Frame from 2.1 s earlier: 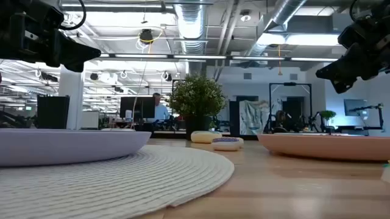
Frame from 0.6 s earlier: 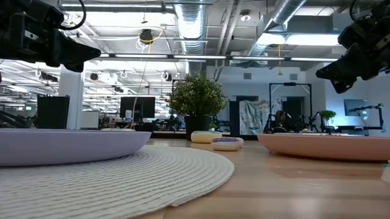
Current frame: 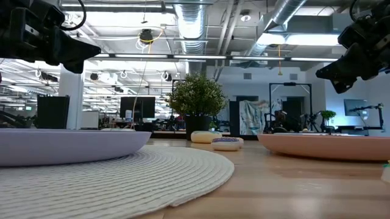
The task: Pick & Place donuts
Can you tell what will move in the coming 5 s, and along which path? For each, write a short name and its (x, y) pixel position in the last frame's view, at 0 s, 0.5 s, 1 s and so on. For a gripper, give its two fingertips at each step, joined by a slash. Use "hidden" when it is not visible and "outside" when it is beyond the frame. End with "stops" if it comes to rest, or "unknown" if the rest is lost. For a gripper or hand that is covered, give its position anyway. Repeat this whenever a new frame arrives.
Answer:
robot's left gripper: (100, 52)/(100, 52) (111, 45)/(111, 45) (127, 52)/(127, 52) (120, 97)/(127, 97) (113, 122)/(123, 123) (107, 134)/(116, 138) (100, 136)/(109, 140) (99, 136)/(106, 139) (108, 119)/(116, 121) (122, 89)/(128, 85) (101, 83)/(103, 75)

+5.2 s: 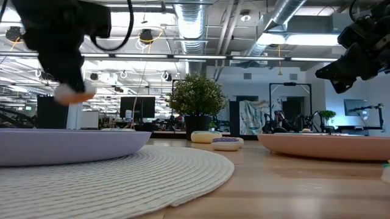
small white frosted donut: (75, 93) (29, 131) (22, 134) hidden hidden hidden hidden hidden hidden hidden hidden
robot's left gripper: (81, 104)/(80, 98) (41, 139)/(32, 138) (34, 140)/(23, 140) (31, 140)/(18, 140) (30, 140)/(19, 140) (30, 140)/(15, 140) (42, 121)/(34, 114) (114, 89)/(115, 80) (169, 60)/(171, 52) (174, 65)/(172, 56) (168, 70)/(161, 61)

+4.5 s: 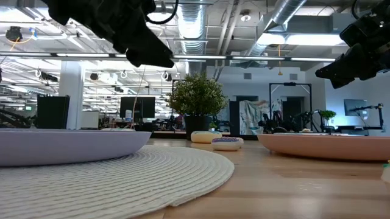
robot's left gripper: (174, 65)/(172, 56) (168, 70)/(161, 61) (159, 64)/(150, 55) (136, 64)/(126, 55) (122, 55)/(114, 43) (120, 61)/(110, 52) (113, 75)/(103, 68) stops
robot's right gripper: (317, 76)/(317, 76) (316, 74)/(316, 74) (312, 62)/(312, 62) (302, 45)/(302, 45) (284, 53)/(284, 53) (280, 84)/(281, 84) (280, 114)/(289, 114) (290, 136)/(302, 134) (281, 136)/(293, 136) (282, 140)/(292, 140) (282, 139)/(289, 139)

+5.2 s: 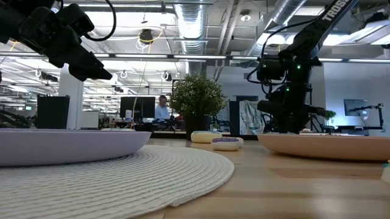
blue frosted donut: hidden (269, 103) (265, 60) (279, 71) (294, 131) (290, 134) stops
robot's left gripper: (112, 77)/(103, 68) (112, 77)/(103, 68) (112, 77)/(103, 68) (112, 77)/(103, 68) (112, 77)/(103, 68) (111, 78)/(103, 69) (111, 79)/(102, 70) (110, 80)/(101, 71) (109, 81)/(101, 72) (111, 81)/(104, 73) (119, 71)/(116, 63)
robot's right gripper: (282, 139)/(289, 139) (269, 103)/(275, 106) (264, 64)/(268, 72) (278, 78)/(283, 88) (294, 137)/(302, 140) (290, 140)/(299, 142) (287, 122)/(301, 129) (287, 88)/(297, 100) (291, 88)/(297, 97) (297, 105)/(300, 107) (289, 90)/(289, 90)

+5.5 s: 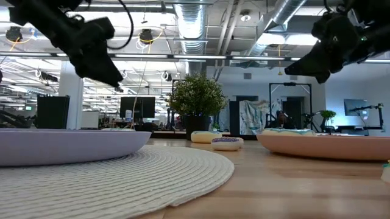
white donut with blue drizzle: (118, 134) (118, 134) (118, 134) (118, 134) (124, 130) (155, 105) (234, 82) (331, 89) (337, 119) (339, 119) (346, 128)
robot's left gripper: (120, 87)/(123, 82) (113, 110)/(121, 108) (108, 126)/(116, 127) (114, 135)/(122, 137) (114, 139)/(119, 139) (151, 107)/(156, 106) (235, 84)/(240, 80) (324, 95)/(333, 92) (330, 119)/(340, 119) stops
robot's right gripper: (285, 72)/(285, 72) (289, 82)/(289, 83) (289, 82)/(289, 83) (289, 82)/(289, 83) (289, 82)/(289, 82) (289, 82)/(289, 82) (286, 85)/(286, 85) stops

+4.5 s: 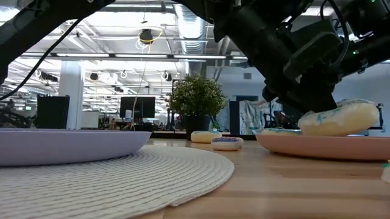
white donut with blue drizzle: (339, 119) (346, 128) (352, 137) stops
robot's left gripper: (331, 120)/(341, 119) (329, 120)/(343, 119) (329, 119)/(345, 118) (298, 88)/(302, 85) (260, 67)/(260, 67) (188, 56)/(188, 56) (158, 54)/(158, 54) (158, 53)/(158, 53) (158, 53)/(158, 53) (157, 54)/(157, 54) (133, 80)/(133, 80)
robot's right gripper: (286, 87)/(286, 87) (286, 87)/(286, 87) (287, 89)/(287, 89) (288, 91)/(288, 91) (289, 93)/(289, 93) (290, 95)/(291, 95) (290, 95)/(290, 95) (290, 95)/(291, 95) (290, 95)/(291, 95) (290, 95)/(291, 95) (286, 87)/(286, 88)

